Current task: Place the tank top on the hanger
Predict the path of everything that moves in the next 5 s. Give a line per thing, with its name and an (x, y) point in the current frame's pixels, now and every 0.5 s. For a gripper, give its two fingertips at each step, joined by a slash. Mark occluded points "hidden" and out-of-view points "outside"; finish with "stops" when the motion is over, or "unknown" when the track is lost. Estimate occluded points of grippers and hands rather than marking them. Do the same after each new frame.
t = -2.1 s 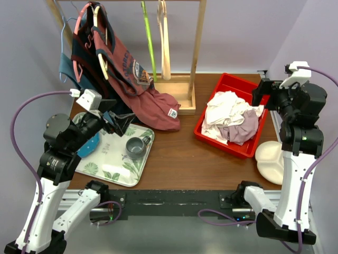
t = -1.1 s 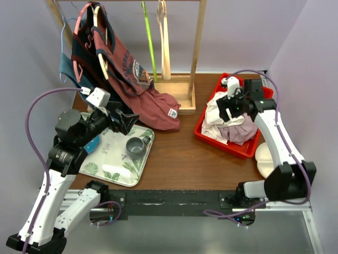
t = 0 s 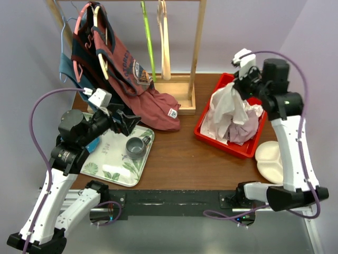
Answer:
white tank top: (222, 110) (214, 109) (193, 140) (184, 156) (177, 167) (177, 167) (177, 167) (177, 168) (176, 170) (173, 173) (173, 167)
robot's left gripper: (124, 106)/(140, 116) (130, 107)/(145, 117) (135, 105)/(148, 115) (135, 106)/(148, 116) (148, 122)/(159, 132) (182, 146)/(193, 159) (194, 145)/(200, 155) (190, 150)/(190, 150) (175, 154)/(175, 155) (165, 162)/(165, 162) (162, 156)/(162, 156)
robot's right gripper: (236, 85)/(236, 85) (236, 60)/(236, 60) (217, 78)/(217, 78) (181, 134)/(181, 134) (199, 162)/(196, 144) (218, 128)/(230, 117) (220, 127)/(232, 118) (217, 131)/(227, 122) (197, 151)/(200, 137) (190, 150)/(193, 139) (191, 111)/(191, 111)

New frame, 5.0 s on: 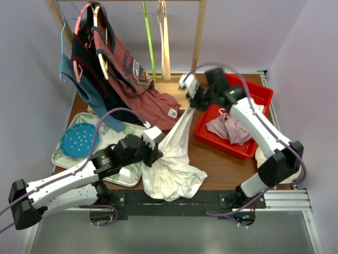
white tank top: (173, 167) (184, 152) (184, 155) (186, 152) (187, 151) (188, 145) (186, 129) (187, 154) (187, 158) stops
robot's left gripper: (162, 154)/(162, 154) (161, 122)/(173, 137) (165, 139)/(179, 149) (175, 128)/(186, 134) (177, 131)/(183, 133) (169, 124)/(169, 124) (149, 81)/(149, 81) (158, 141)/(158, 141) (155, 129)/(165, 134) (136, 63)/(155, 66) (142, 43)/(155, 42)
robot's right gripper: (192, 105)/(192, 105) (199, 103)/(199, 103) (197, 115)/(197, 114) (209, 102)/(210, 102) (216, 99)/(216, 98) (225, 92)/(225, 92) (250, 65)/(250, 65) (219, 122)/(219, 122) (209, 130)/(215, 123) (207, 132)/(215, 121) (206, 137)/(214, 126)

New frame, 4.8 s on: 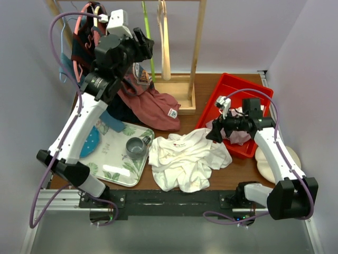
green hanger: (149, 41) (147, 41) (139, 40) (131, 42) (122, 51) (140, 60) (177, 87) (200, 116) (203, 128) (214, 137) (222, 142)
robot's left gripper: (139, 43)/(153, 41) (143, 45)/(150, 44) (143, 45)/(145, 45) (136, 42)/(138, 42) (122, 66)/(125, 66) (104, 96)/(106, 97) (161, 105)/(162, 107) (180, 126)/(180, 128) (180, 132)/(180, 134) (166, 124)/(174, 138) (150, 137)/(161, 142)
robot's right gripper: (206, 137)/(214, 126) (206, 137)/(214, 126) (207, 137)/(214, 126) (208, 136)/(215, 125) (210, 140)/(216, 128) (220, 124)/(230, 103) (230, 125)/(243, 100) (227, 122)/(236, 96) (210, 132)/(210, 116) (217, 135)/(218, 132) (221, 139)/(222, 137)

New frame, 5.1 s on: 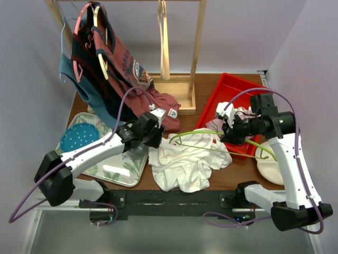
green hanger: (222, 142) (221, 142) (212, 139) (206, 138) (202, 138) (198, 138) (194, 139) (191, 142) (183, 141) (176, 137) (172, 133)
robot's left gripper: (151, 138)/(160, 142) (158, 140)/(158, 140) (161, 135)/(161, 135) (162, 127)/(162, 127) (166, 122)/(166, 122) (166, 117)/(177, 123) (165, 119)/(168, 140) (179, 142)/(178, 157) (176, 148)/(176, 150) (165, 154)/(166, 156) (166, 147)/(167, 148)
robot's right gripper: (221, 139)/(222, 138) (220, 140)/(220, 138) (211, 136)/(212, 135) (202, 135)/(202, 134) (198, 135)/(198, 134) (195, 129)/(195, 128) (200, 136)/(199, 134) (200, 139)/(200, 137) (201, 144)/(199, 134) (211, 131)/(219, 115) (210, 140)/(217, 133)

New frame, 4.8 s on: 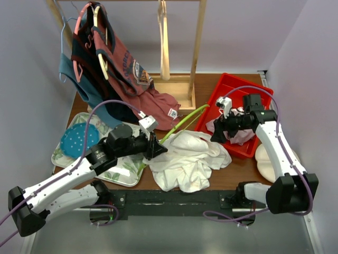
white tank top: (187, 159) (187, 160) (189, 158) (191, 155) (192, 154) (190, 152) (182, 148) (174, 144) (166, 130) (159, 101) (154, 86)
green hanger: (172, 134) (172, 132) (174, 132) (176, 137) (175, 139) (169, 139) (157, 131) (144, 126) (135, 102) (129, 64) (123, 40)
red printed tank top: (135, 79) (135, 79) (135, 79) (135, 79) (135, 79) (135, 79) (135, 79) (134, 79) (131, 76) (124, 71) (120, 69)
robot's left gripper: (166, 148)/(167, 149) (166, 146)/(167, 148) (165, 151)/(166, 153) (165, 153)/(166, 155) (164, 154)/(165, 155) (161, 154)/(162, 155) (155, 136)/(156, 137) (142, 135)/(144, 136) (139, 103)/(141, 103) (133, 63)/(136, 62) (127, 35)/(129, 34)
robot's right gripper: (211, 140)/(219, 130) (211, 142)/(214, 139) (218, 119)/(218, 119) (222, 108)/(222, 108) (225, 104)/(225, 104) (225, 99)/(225, 99) (221, 137)/(227, 118) (216, 123)/(226, 108) (217, 128)/(226, 118) stops

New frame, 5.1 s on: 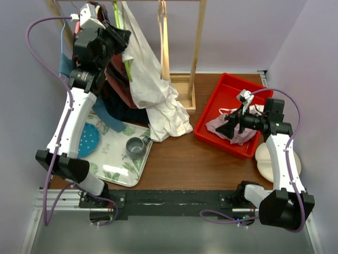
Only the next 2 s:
green hanger: (122, 37) (118, 36) (115, 43) (123, 41) (120, 42)
robot's left gripper: (126, 32)/(128, 31) (121, 31)/(122, 30) (103, 27)/(113, 19) (86, 54)/(105, 52) (104, 97)/(124, 104)
robot's right gripper: (216, 129)/(225, 118) (216, 129)/(225, 118) (217, 129)/(227, 118) (226, 124)/(239, 113) (256, 88)/(280, 88)

